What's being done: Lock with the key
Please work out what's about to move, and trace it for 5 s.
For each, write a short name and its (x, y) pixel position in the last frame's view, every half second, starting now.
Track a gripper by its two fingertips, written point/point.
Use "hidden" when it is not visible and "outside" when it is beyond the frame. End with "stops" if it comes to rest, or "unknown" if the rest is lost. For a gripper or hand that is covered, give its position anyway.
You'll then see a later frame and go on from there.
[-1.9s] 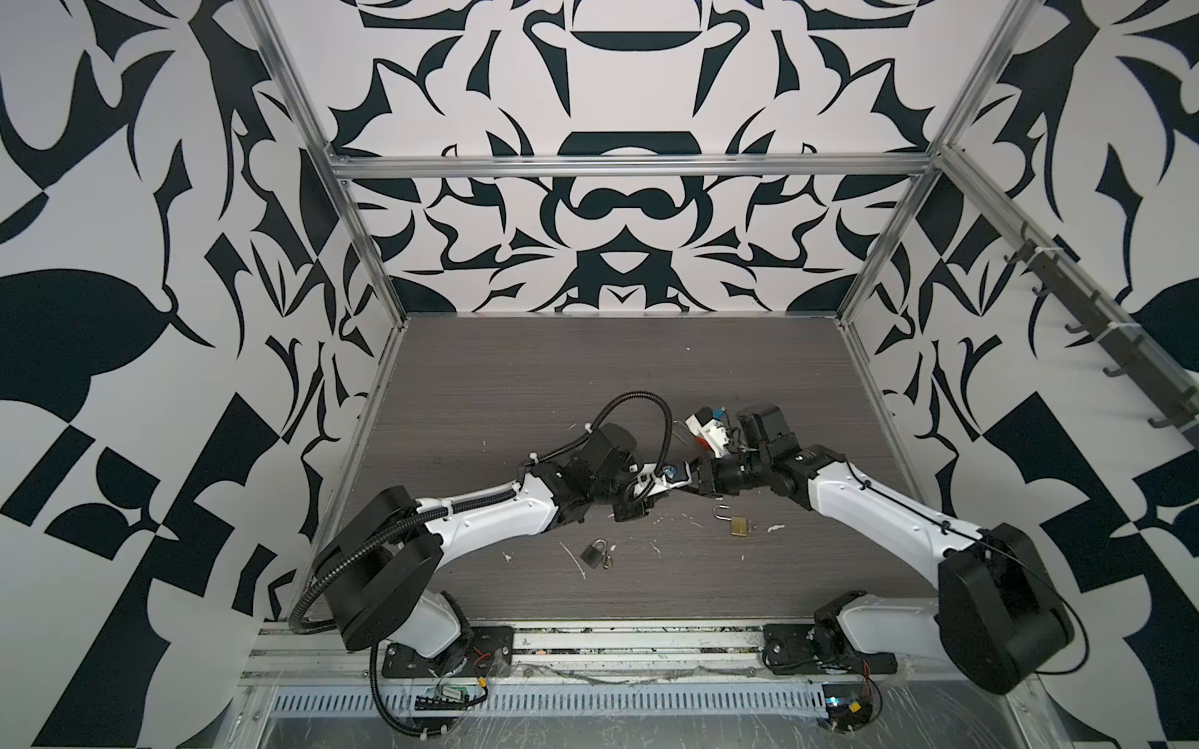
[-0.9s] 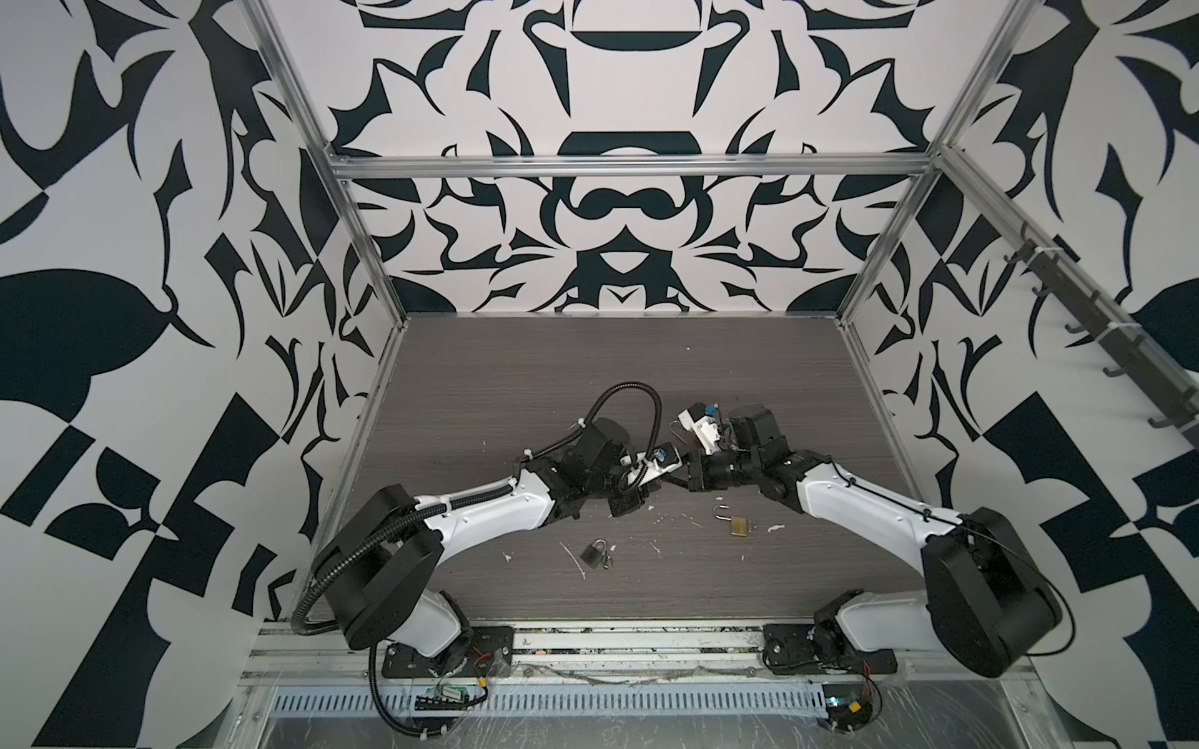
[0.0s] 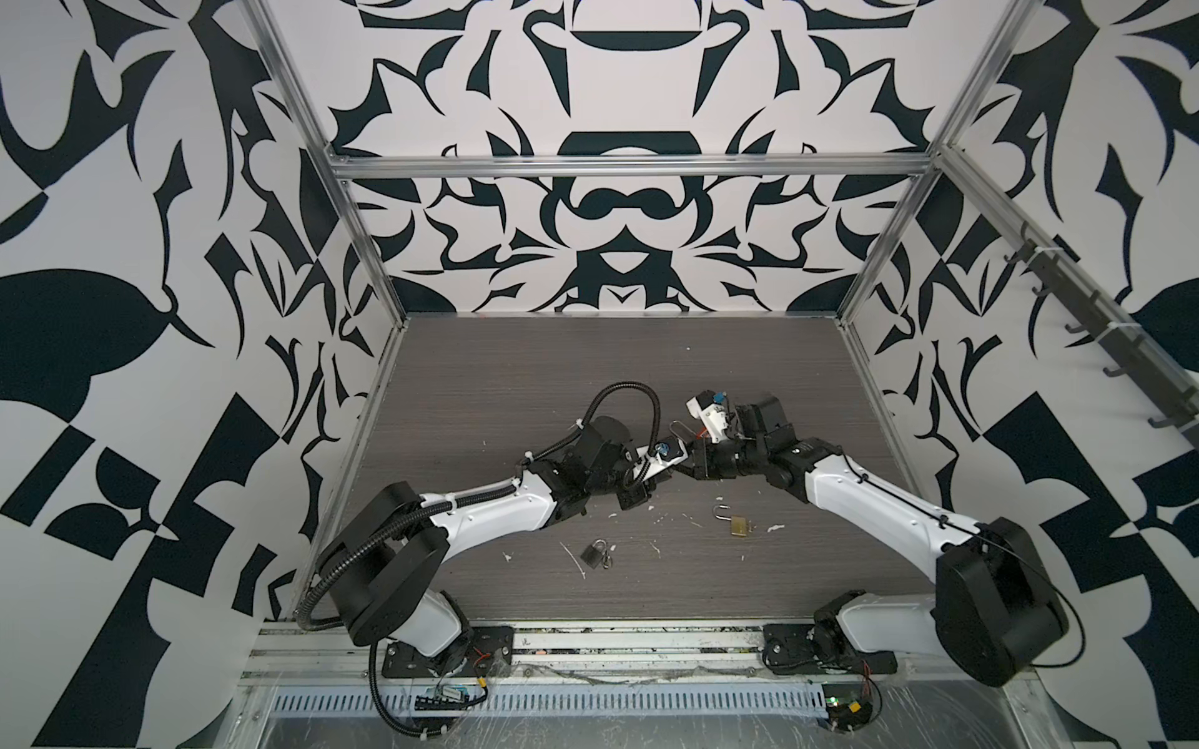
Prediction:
robot's left gripper: (666, 468)/(670, 477) (664, 472)/(668, 480) (663, 413)/(671, 416) (644, 419)/(651, 414) (644, 421)/(650, 416) (643, 420)/(649, 415) (640, 419)/(646, 414) (594, 390)/(599, 384) (639, 431)/(648, 429) (652, 482)/(660, 482) (652, 479)/(661, 480)
robot's right gripper: (666, 463)/(671, 463) (687, 427)/(702, 428) (697, 442)/(712, 440) (672, 444)/(682, 441) (649, 434)/(659, 432) (648, 430)/(650, 429) (647, 430)/(648, 430) (649, 465)/(650, 465) (696, 459)/(697, 459) (710, 470)/(711, 470) (709, 471)/(709, 472)

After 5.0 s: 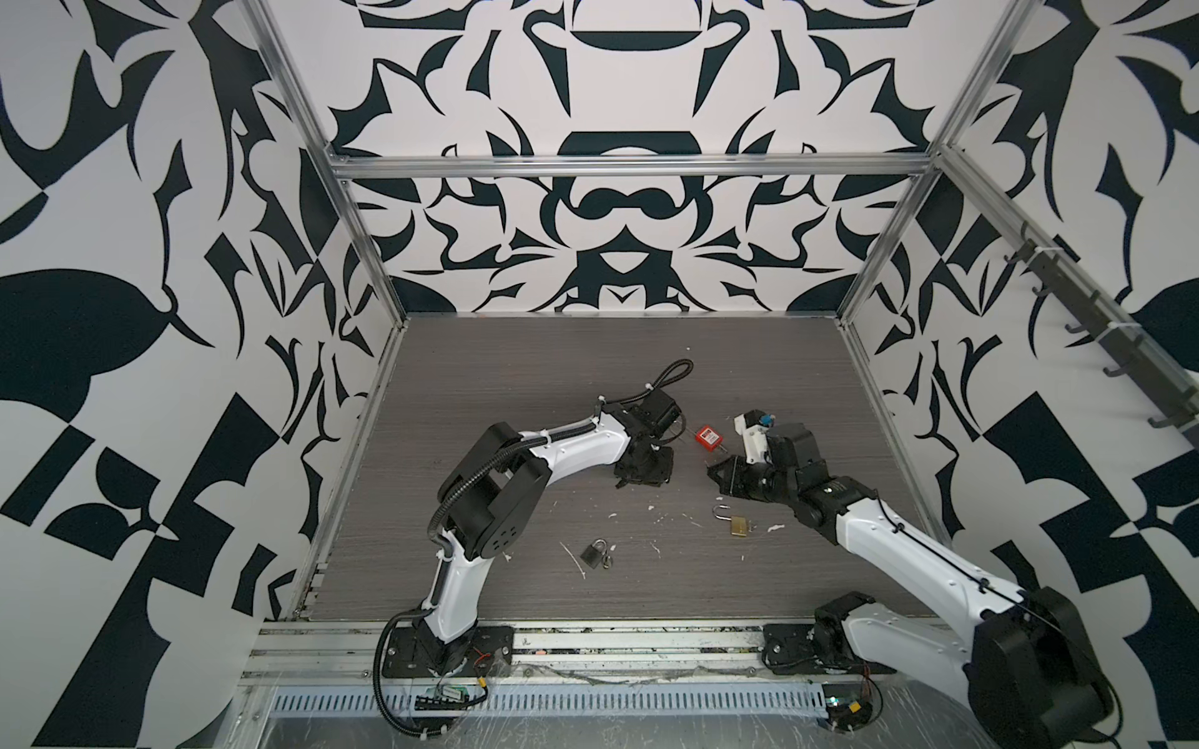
robot's left gripper: (652, 479)/(661, 480) (647, 476)/(662, 478) (640, 452)/(661, 456) (598, 408)/(645, 422) (598, 410)/(645, 425) (600, 409)/(647, 424) (600, 409)/(646, 424) (588, 404)/(637, 410) (595, 416)/(643, 420) stops
robot's right gripper: (709, 471)/(709, 472) (706, 473)/(707, 473) (701, 483)/(702, 483) (682, 493)/(683, 493) (669, 485)/(669, 485) (662, 483)/(664, 483) (663, 477)/(674, 478) (681, 440)/(714, 436) (691, 434)/(725, 428) (686, 440)/(715, 434) (665, 453)/(693, 449)

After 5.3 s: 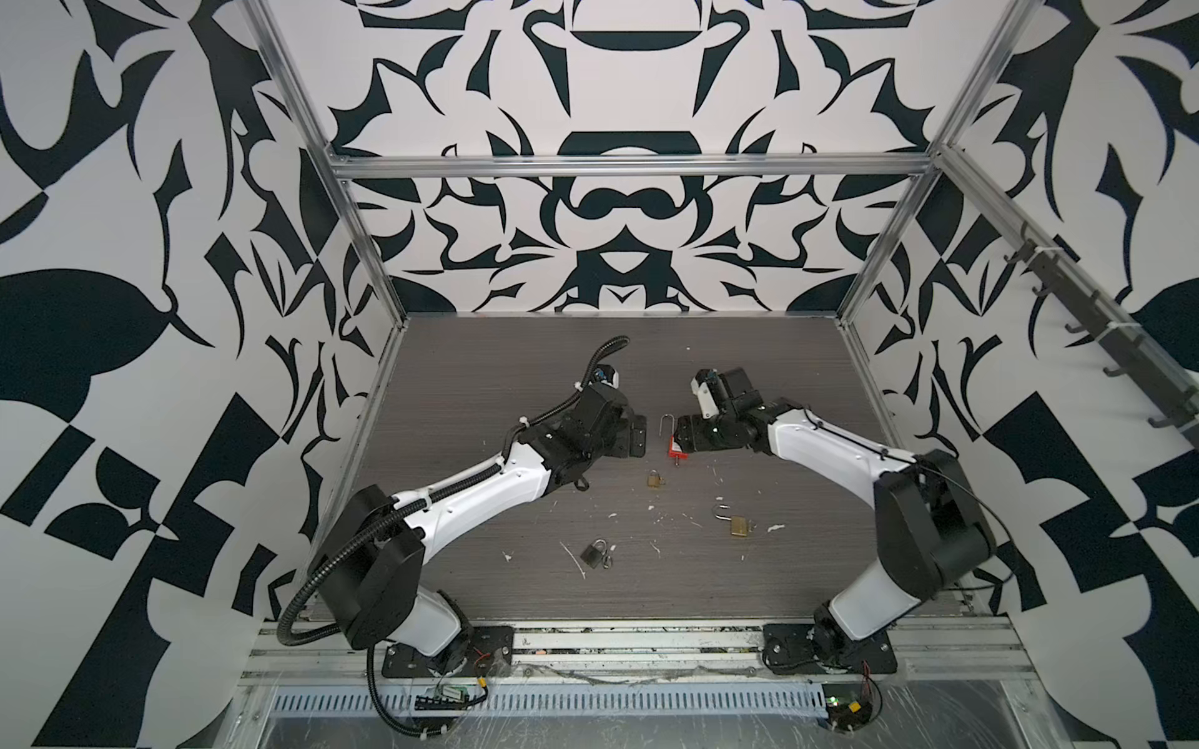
red padlock: (674, 444) (676, 448) hidden hidden hidden (699, 418) (656, 457) (651, 476) (650, 481) (649, 472) (651, 456)
robot's left gripper: (596, 421)/(644, 426) (647, 425)/(689, 435) (665, 449)/(701, 462) (663, 451)/(695, 463) (674, 449)/(692, 456) (675, 422)/(690, 437) (637, 453)/(642, 475) (632, 463)/(632, 487) (633, 465)/(632, 488) (633, 460)/(634, 483) (633, 448)/(636, 470)
robot's right gripper: (677, 437)/(710, 434) (739, 437)/(785, 449) (748, 446)/(793, 465) (745, 446)/(789, 466) (744, 445)/(786, 464) (756, 401)/(796, 418) (722, 414)/(748, 415) (678, 461)/(692, 452) (674, 466)/(678, 463) (672, 461)/(673, 460) (668, 449)/(669, 449)

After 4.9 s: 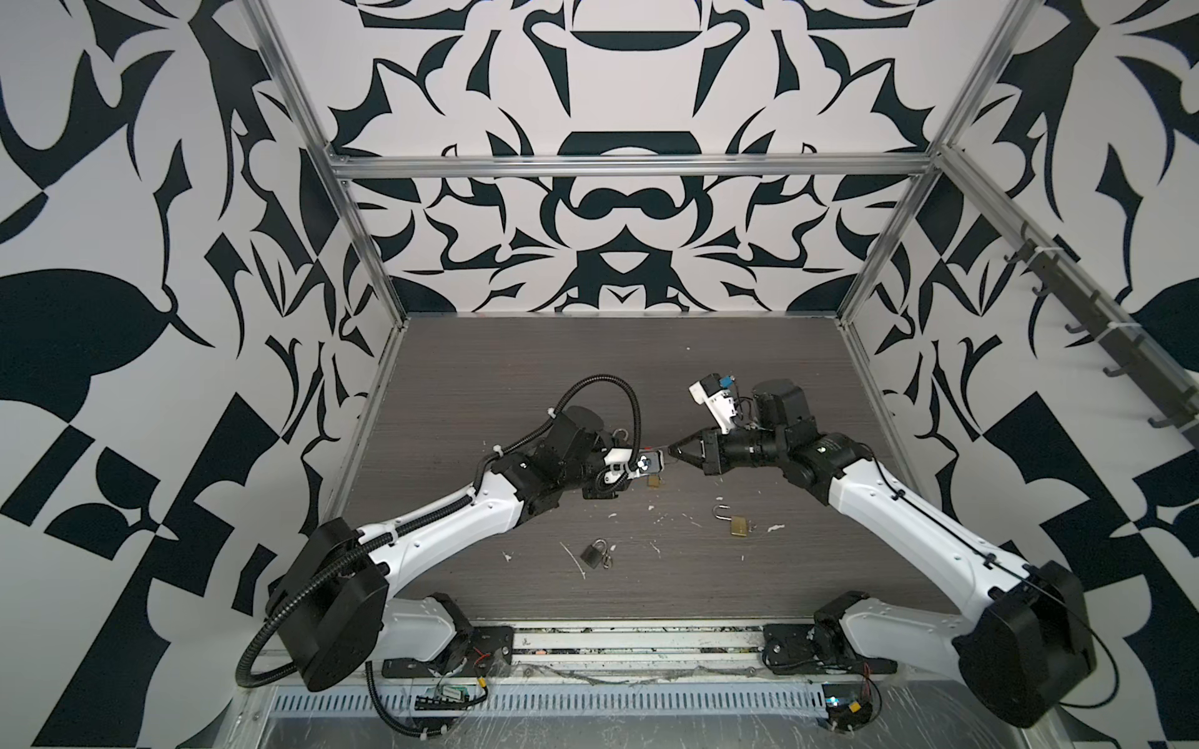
red padlock: (650, 457) (654, 451) (654, 449) (663, 444) (672, 435) (679, 414) (682, 413) (683, 411) (688, 401) (683, 392) (676, 388)
robot's left gripper: (633, 450)/(636, 472) (638, 447)/(642, 469) (639, 450)/(644, 471) (647, 445)/(655, 466) (655, 431)/(667, 450) (662, 420)/(675, 438) (664, 419)/(677, 437) (662, 417)/(677, 438) (626, 403)/(664, 443) (613, 406)/(640, 428) (632, 401)/(649, 413)
robot's right gripper: (669, 451)/(670, 450) (664, 448)/(665, 448) (665, 447)/(666, 447) (693, 420)/(705, 419) (692, 430)/(710, 425) (675, 429)/(691, 425) (668, 420)/(678, 419) (669, 417)/(673, 416) (682, 403)/(687, 402) (678, 390)/(682, 389) (671, 390)/(673, 391)

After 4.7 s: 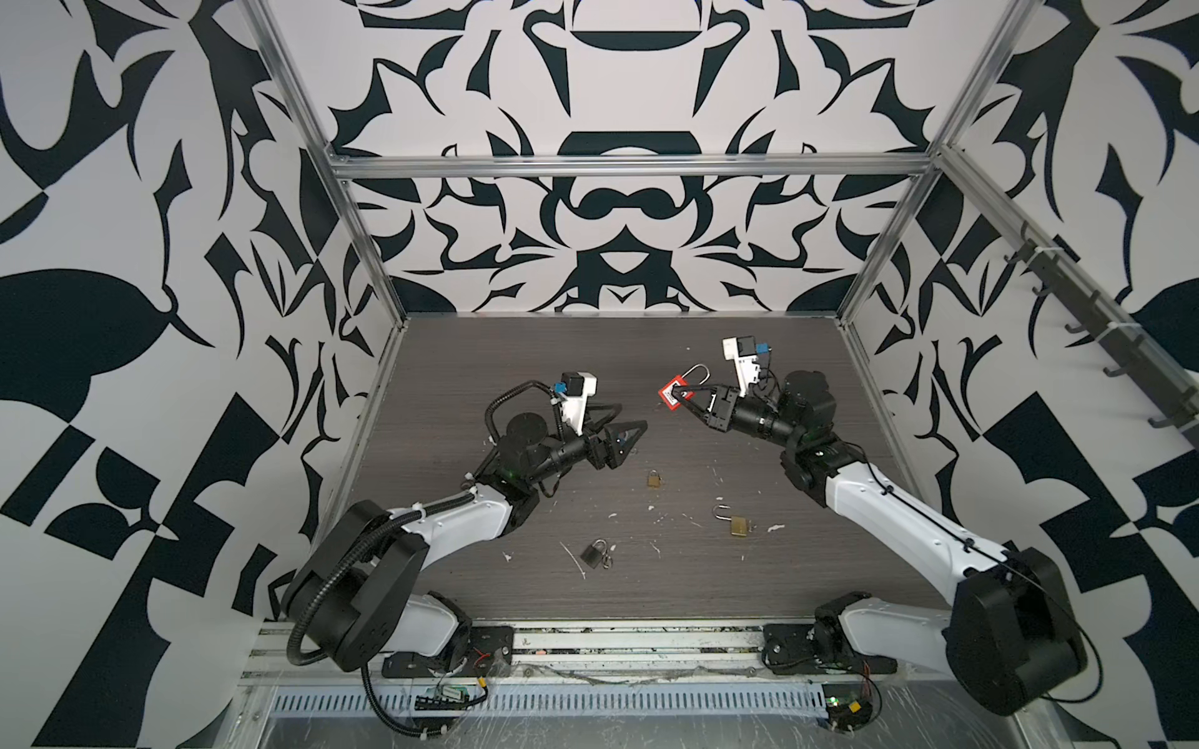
red padlock: (678, 389) (674, 388) (676, 386) (676, 386) (676, 386) (676, 386) (674, 388) (667, 386) (669, 389) (705, 360) (683, 365)
small silver key: (661, 406) (658, 404) (658, 403) (659, 403) (659, 403) (659, 403) (658, 404) (648, 403) (650, 408) (634, 413) (594, 401)
robot's left gripper: (622, 407)/(645, 424) (637, 393)/(653, 405) (644, 392)/(658, 403) (649, 398)/(658, 405) (650, 398)/(658, 403) (656, 395)/(658, 396) (656, 398)/(657, 398) (650, 396)/(650, 397) (648, 399)/(648, 400) (626, 418)/(626, 418) (595, 404)/(596, 404)
robot's right gripper: (673, 390)/(676, 390) (670, 389)/(672, 389) (670, 387)/(672, 388) (671, 386)/(673, 387) (671, 386)/(673, 386) (671, 387)/(673, 388) (670, 388)/(671, 387) (661, 388)/(662, 385) (668, 389)/(668, 385) (705, 358)/(705, 355) (692, 361)/(694, 360)

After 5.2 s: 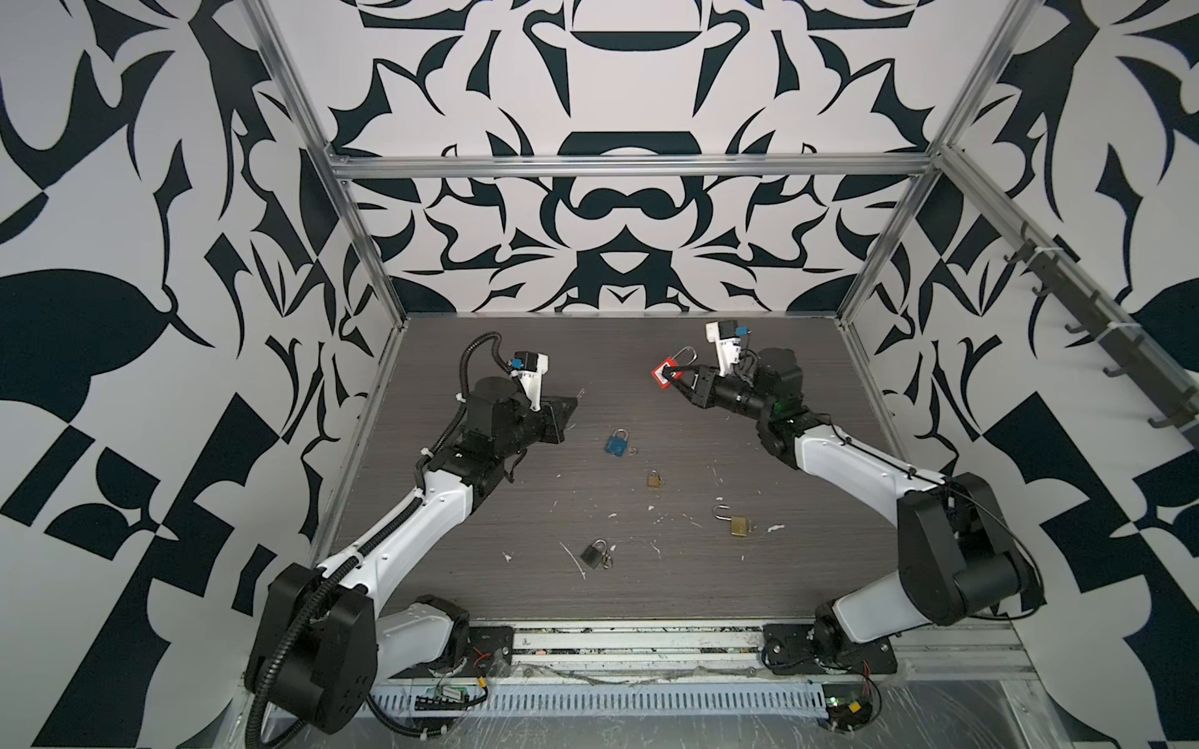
red padlock: (671, 369) (626, 392) stops
small silver key: (577, 395) (552, 396) (579, 390) (601, 388) (609, 390) stops
robot's left gripper: (574, 401)/(575, 401) (551, 408)/(552, 408) (582, 383)/(583, 383) (602, 386)/(603, 386) (608, 389)/(609, 388) (608, 391)/(611, 390) (607, 391)/(614, 388) (603, 389)/(614, 385) (593, 369)/(611, 364) (556, 358)/(594, 352) (529, 406)/(569, 404)
robot's right gripper: (664, 371)/(668, 370) (616, 401)/(622, 400) (629, 390)/(636, 391) (621, 399)/(627, 401) (618, 399)/(624, 402) (619, 399)/(626, 401) (622, 399)/(631, 403) (623, 389)/(635, 394) (625, 387)/(638, 392) (703, 378)/(728, 384) (721, 462)/(748, 471)

